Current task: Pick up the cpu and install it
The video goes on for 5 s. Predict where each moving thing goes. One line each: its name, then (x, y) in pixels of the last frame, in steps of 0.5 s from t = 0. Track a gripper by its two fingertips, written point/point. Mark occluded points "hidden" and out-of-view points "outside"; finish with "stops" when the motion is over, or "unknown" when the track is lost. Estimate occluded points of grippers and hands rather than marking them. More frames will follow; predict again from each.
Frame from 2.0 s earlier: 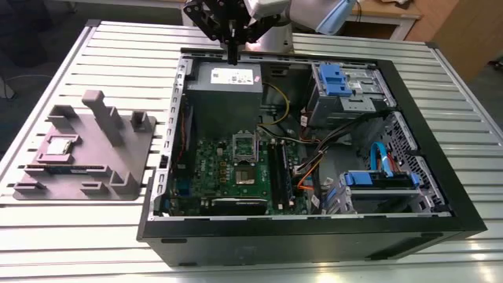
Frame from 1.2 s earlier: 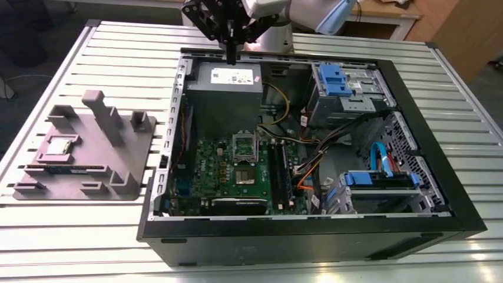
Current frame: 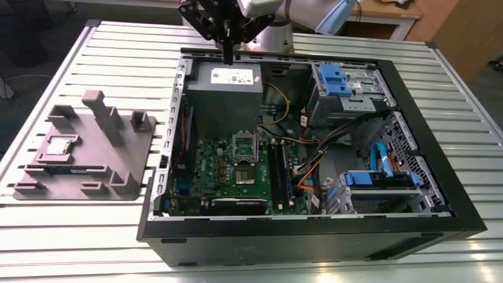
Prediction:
gripper: (230, 67)/(229, 67) (229, 67)/(228, 67) (227, 67)/(227, 67) (225, 67)/(224, 67) (220, 67)/(220, 67) (215, 67)/(214, 67) (208, 67)/(208, 67) (203, 67)/(202, 67) (197, 67)/(197, 67) (192, 67)/(191, 67) (187, 67)/(186, 67)

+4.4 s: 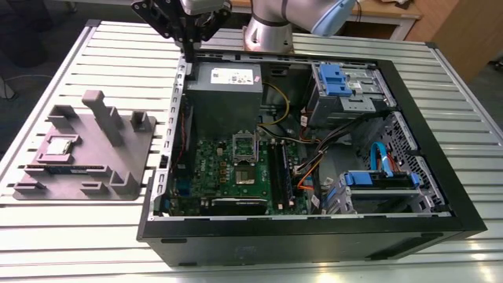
gripper: (193, 67)/(192, 67) (188, 67)/(187, 67) (183, 66)/(182, 66) (177, 66)/(177, 66) (172, 66)/(172, 66) (168, 66)/(167, 66) (162, 66)/(161, 66) (156, 66)/(155, 66) (150, 66)/(150, 66) (144, 66)/(144, 66) (139, 66)/(138, 66)

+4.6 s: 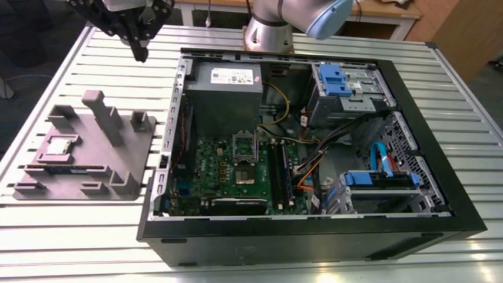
gripper: (143, 66)/(143, 66) (137, 66)/(137, 66) (132, 66)/(132, 66) (126, 66)/(126, 66) (120, 66)/(119, 66) (111, 67)/(111, 67) (103, 67)/(103, 67) (96, 67)/(96, 67) (90, 67)/(89, 67) (84, 67)/(83, 67) (79, 67)/(79, 67)

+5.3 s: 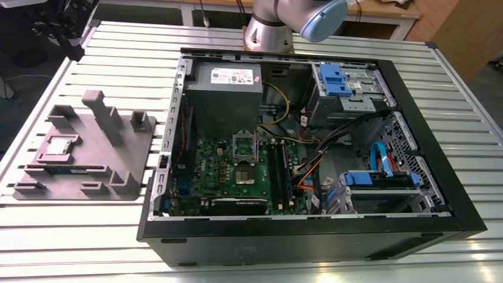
gripper: (78, 67)/(78, 67) (78, 67)/(78, 67) (77, 67)/(76, 67) (73, 68)/(73, 68) (68, 68)/(67, 68) (64, 70)/(64, 70) (59, 71)/(59, 71) (54, 73)/(53, 73) (47, 74)/(47, 74) (41, 75)/(41, 75) (37, 77)/(37, 77)

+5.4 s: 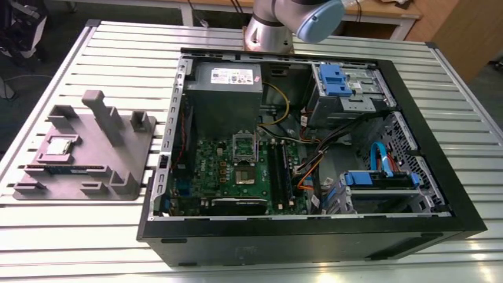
gripper: (35, 78)/(35, 78) (33, 82)/(33, 82) (31, 85)/(31, 85) (32, 89)/(31, 89) (33, 93)/(32, 93) (33, 95)/(33, 95) (33, 95)/(33, 95) (33, 98)/(33, 98) (34, 101)/(33, 101) stops

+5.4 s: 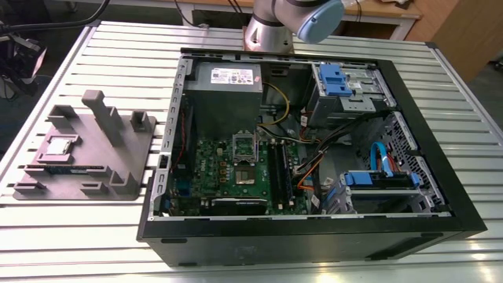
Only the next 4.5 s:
gripper: (35, 103)/(34, 103) (35, 104)/(35, 104) (35, 104)/(35, 104) (35, 104)/(35, 104) (36, 105)/(35, 105) (36, 106)/(36, 106) (38, 110)/(37, 110) (39, 114)/(39, 114) (41, 124)/(41, 124) (43, 129)/(43, 129)

